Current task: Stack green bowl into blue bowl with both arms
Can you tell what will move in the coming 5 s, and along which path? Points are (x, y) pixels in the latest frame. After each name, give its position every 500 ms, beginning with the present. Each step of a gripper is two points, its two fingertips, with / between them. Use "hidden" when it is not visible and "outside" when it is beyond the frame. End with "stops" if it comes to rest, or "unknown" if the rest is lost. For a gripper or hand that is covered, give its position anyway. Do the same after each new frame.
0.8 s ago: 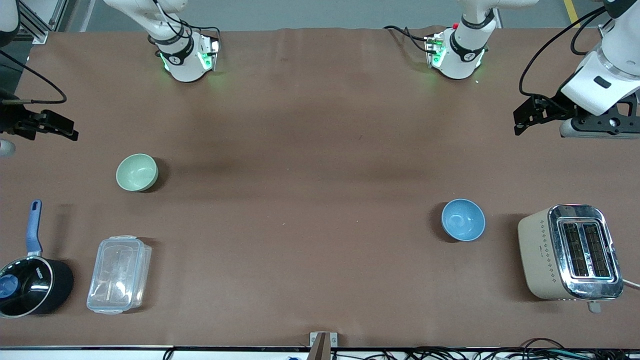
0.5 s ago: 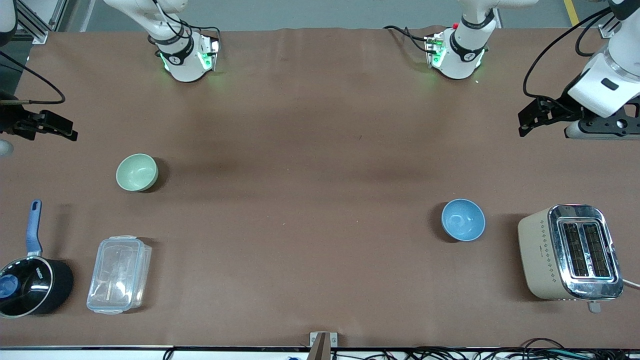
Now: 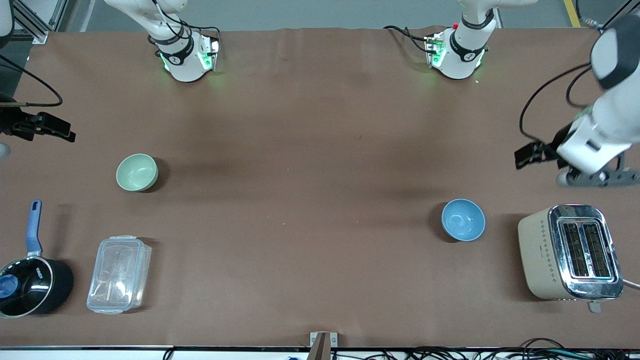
blue bowl: (463, 220) (463, 220) (463, 220) (461, 219) (421, 218) (350, 192) (317, 182) (312, 181) stops
green bowl: (137, 172) (137, 172) (137, 172) (137, 172) (137, 172) (137, 172) (137, 172) (136, 172) (136, 171) (136, 172) (159, 177)
robot's left gripper: (517, 167)/(556, 167) (485, 214)/(516, 213) (477, 218)/(499, 217) (476, 216)/(483, 216) (447, 219)/(449, 219) (364, 188)/(365, 188) (331, 176)/(333, 175) (322, 178)/(329, 176) (347, 198)/(373, 190) (442, 203)/(474, 196) (491, 171)/(529, 166)
robot's right gripper: (34, 137)/(73, 138) (36, 137)/(72, 138) (39, 139)/(72, 141) (40, 139)/(72, 141) (45, 140)/(76, 142) (66, 170)/(84, 170) (93, 177)/(108, 174) (109, 176)/(120, 173) (122, 174)/(125, 173) (126, 171)/(126, 171) (144, 179)/(144, 179)

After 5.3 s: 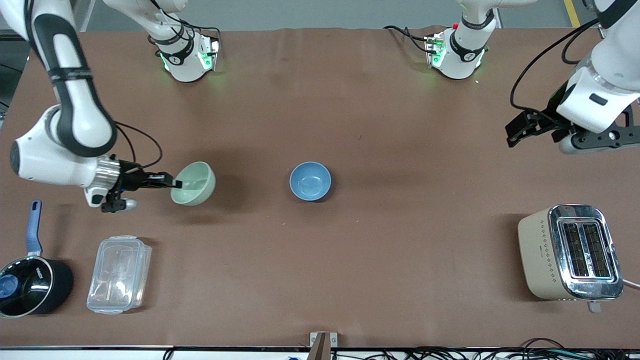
green bowl: (193, 184) (241, 184) (292, 180) (297, 183) (303, 186) (306, 184) stops
robot's left gripper: (510, 144)/(551, 140) (532, 122)/(574, 121) (530, 118)/(572, 118) (530, 119)/(572, 119) (530, 120)/(571, 120) (529, 120)/(571, 120) (530, 121)/(572, 120) (534, 115)/(577, 115) stops
robot's right gripper: (180, 185)/(180, 185) (227, 181)/(228, 181) (276, 176)/(277, 176) (279, 183)/(281, 184) (286, 180)/(288, 180) (285, 175)/(297, 177) (215, 172)/(243, 178) (147, 177)/(179, 181) (46, 169)/(85, 170) (15, 156)/(56, 155) (31, 154)/(71, 151)

